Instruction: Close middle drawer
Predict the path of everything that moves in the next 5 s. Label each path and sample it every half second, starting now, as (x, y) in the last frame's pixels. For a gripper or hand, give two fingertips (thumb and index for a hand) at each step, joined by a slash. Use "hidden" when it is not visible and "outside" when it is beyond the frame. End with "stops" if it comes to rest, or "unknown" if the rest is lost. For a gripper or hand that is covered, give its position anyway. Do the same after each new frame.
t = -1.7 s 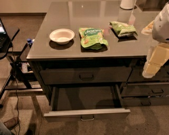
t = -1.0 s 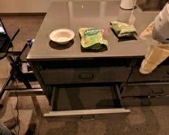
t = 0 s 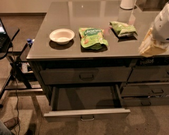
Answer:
robot gripper with yellow fingers: (140, 51)/(141, 54) (144, 54)/(145, 56) (149, 57)/(150, 59) (151, 63)/(152, 65) (150, 75)/(151, 78) (147, 87)/(148, 90) (140, 98)/(141, 100) (129, 107)/(130, 109) (126, 108)/(127, 111) (119, 116)/(120, 118) (113, 124)/(114, 126)

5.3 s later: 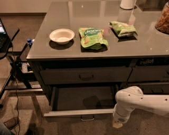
dark gray drawer with metal handle: (86, 103) (86, 103) (86, 103) (86, 103) (86, 102) (86, 102) (86, 102) (86, 92) stops
robot gripper with yellow fingers: (113, 124)/(114, 126) (110, 123)/(111, 126) (107, 120)/(107, 122) (104, 117)/(105, 119) (104, 117)/(104, 119) (104, 117)/(104, 119) (104, 110)/(104, 125) (105, 102)/(103, 131) (105, 105)/(103, 129) (104, 107)/(103, 123) (103, 110)/(103, 117)

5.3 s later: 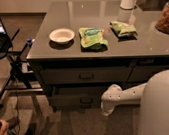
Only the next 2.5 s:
robot gripper with yellow fingers: (102, 111)/(103, 114) (102, 106)/(102, 108) (101, 102)/(102, 104) (100, 100)/(101, 101) stops
human hand: (1, 121)/(7, 124) (6, 117)/(12, 121) (9, 114)/(14, 119) (6, 117)/(9, 121) outside outside

